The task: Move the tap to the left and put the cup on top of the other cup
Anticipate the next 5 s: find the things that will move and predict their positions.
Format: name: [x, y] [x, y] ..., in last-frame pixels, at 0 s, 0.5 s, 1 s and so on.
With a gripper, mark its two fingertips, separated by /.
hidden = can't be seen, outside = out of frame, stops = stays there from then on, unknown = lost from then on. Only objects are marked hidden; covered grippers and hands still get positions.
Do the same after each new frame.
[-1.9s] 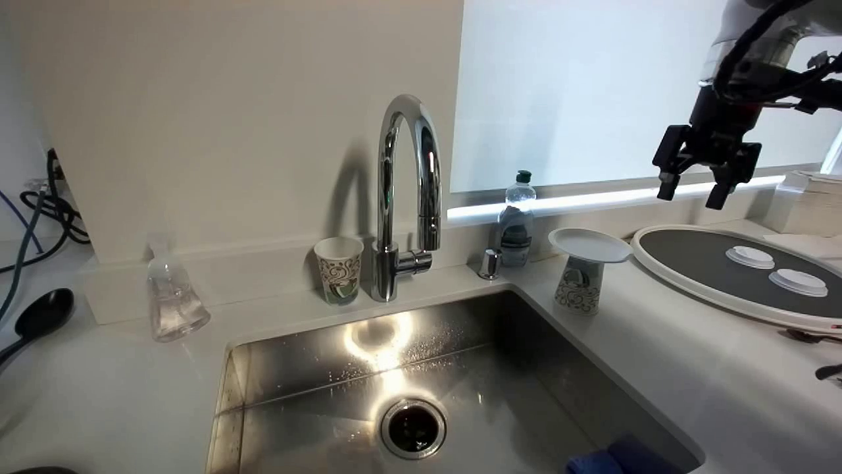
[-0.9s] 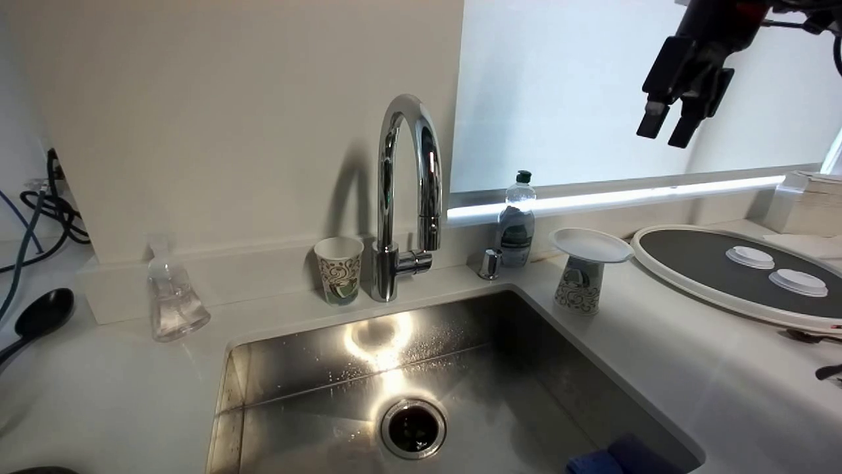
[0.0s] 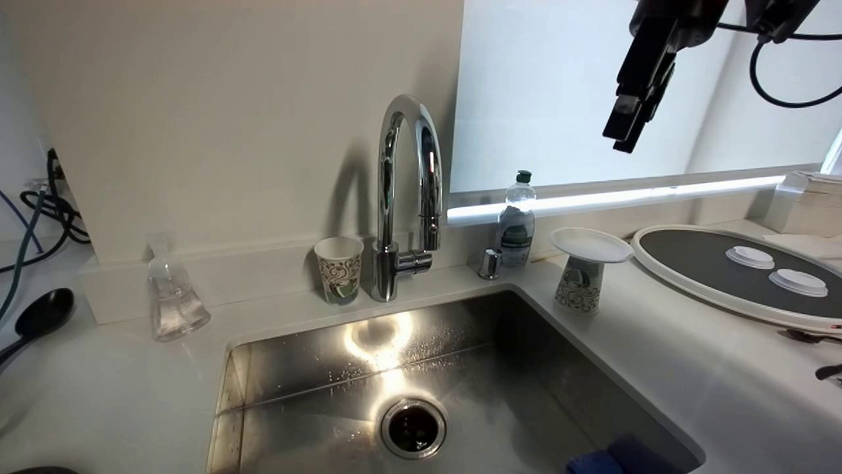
gripper: [623, 152]/[616, 142] [621, 150]/[614, 140] [602, 117]/[598, 104] [530, 108]/[519, 103] [492, 129]/[476, 133] [485, 140]/[468, 145] [477, 135]/[455, 141] [454, 139]/[423, 149] [450, 166]/[414, 184] [456, 182]/[417, 203] [459, 191]/[418, 213]

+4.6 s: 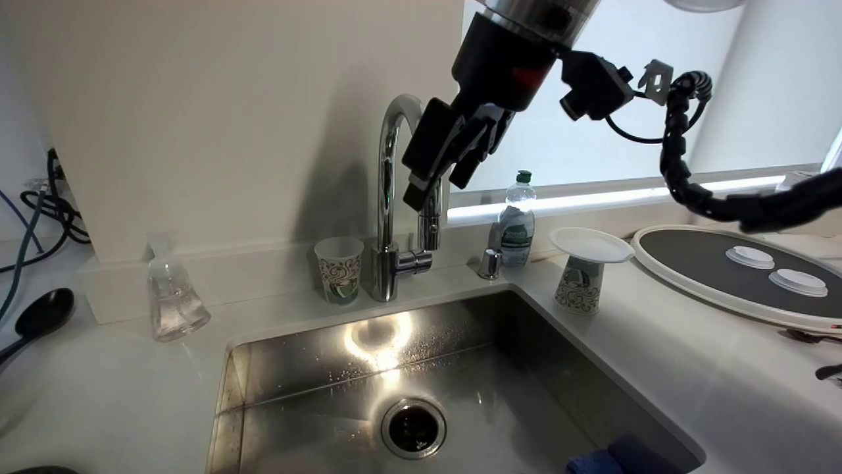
chrome gooseneck tap: [405, 192] [405, 192] [405, 192] [405, 192] [408, 192] [413, 191] [420, 190] [426, 188] stops
gripper: [456, 184]/[416, 204] [460, 192]/[419, 215] [462, 200]/[419, 225] [459, 193]/[417, 219] [463, 188]/[422, 214] [471, 186]/[431, 212] [492, 183]/[454, 208] [512, 179]/[477, 202] [527, 173]/[495, 197] [529, 170]/[500, 194] [527, 166]/[499, 190]

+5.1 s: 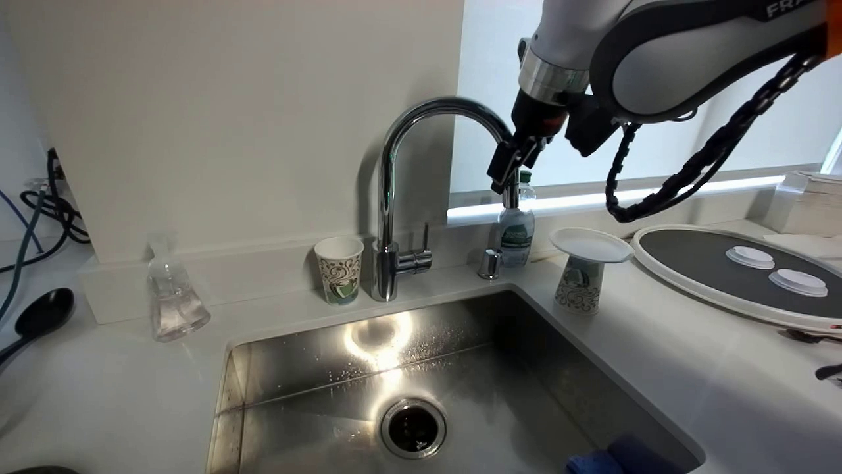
gripper: [526, 165]/[498, 190] [524, 162]/[498, 186] [520, 161]/[493, 184] [535, 160]/[508, 183] [541, 157]/[515, 179] [524, 157]/[496, 174] [492, 170]/[461, 186] [479, 174]/[447, 189] [481, 176]/[446, 195] [469, 203]/[421, 225] [437, 218]/[385, 232]

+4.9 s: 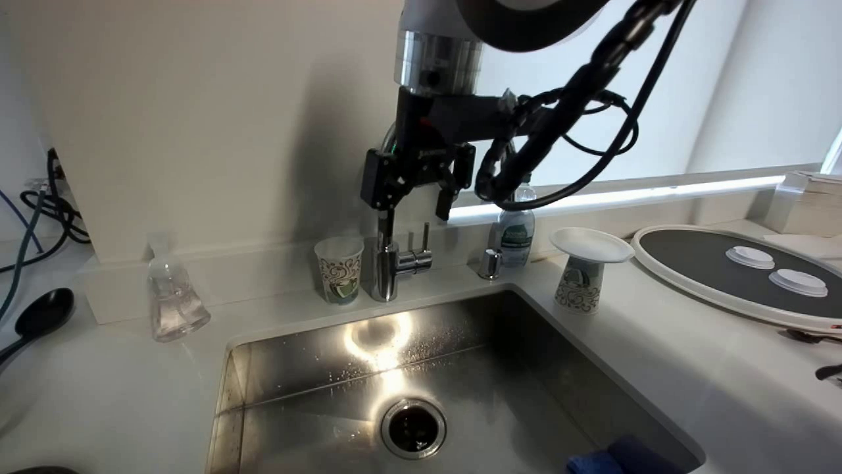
gripper: [442, 216]/[390, 231] [403, 231]/[348, 243] [395, 241]/[339, 254] [398, 252]/[340, 263] [390, 262]/[332, 264] [386, 263]/[332, 259] [387, 262]/[337, 255] [388, 265]/[339, 255] [386, 263]/[340, 251] [382, 264]/[339, 250] [374, 266]/[341, 254]

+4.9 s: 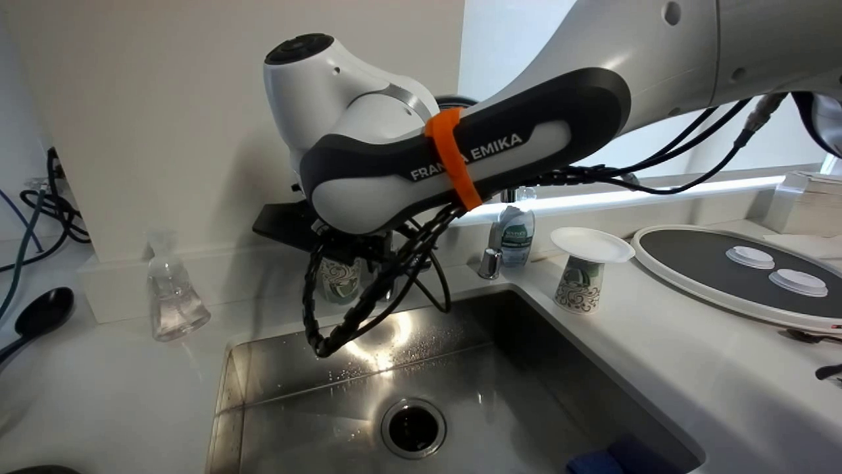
patterned paper cup: [339, 270] [338, 270] [334, 273] [326, 254] [320, 235] [332, 207] [364, 202] [424, 202] [512, 200] [580, 201] [586, 201]
gripper: [373, 266]/[342, 255] [365, 266]/[350, 260] [356, 261]/[355, 261] [352, 251]/[350, 251] [342, 216]/[341, 216] [356, 186]/[354, 185] [392, 177]/[390, 176] [451, 172]/[449, 172] [538, 169]/[536, 169] [608, 171]/[606, 171] [613, 171]/[611, 172]

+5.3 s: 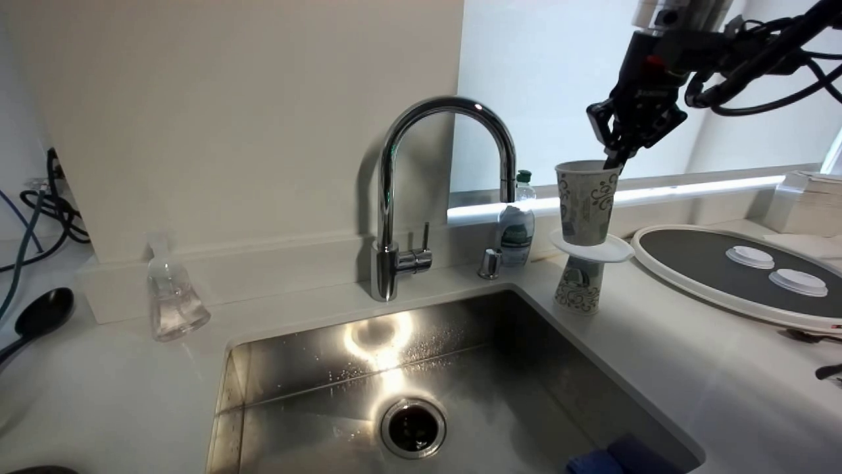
patterned paper cup: [587, 201] [593, 201] [595, 201] [592, 204] [596, 208] [599, 212] [600, 217] stops
gripper: [614, 173]/[612, 173] [623, 175]/[621, 175] [623, 177]/[621, 177] [620, 184]/[618, 184] [626, 189]/[624, 189] [627, 192]/[625, 192] [629, 198]/[627, 198] stops

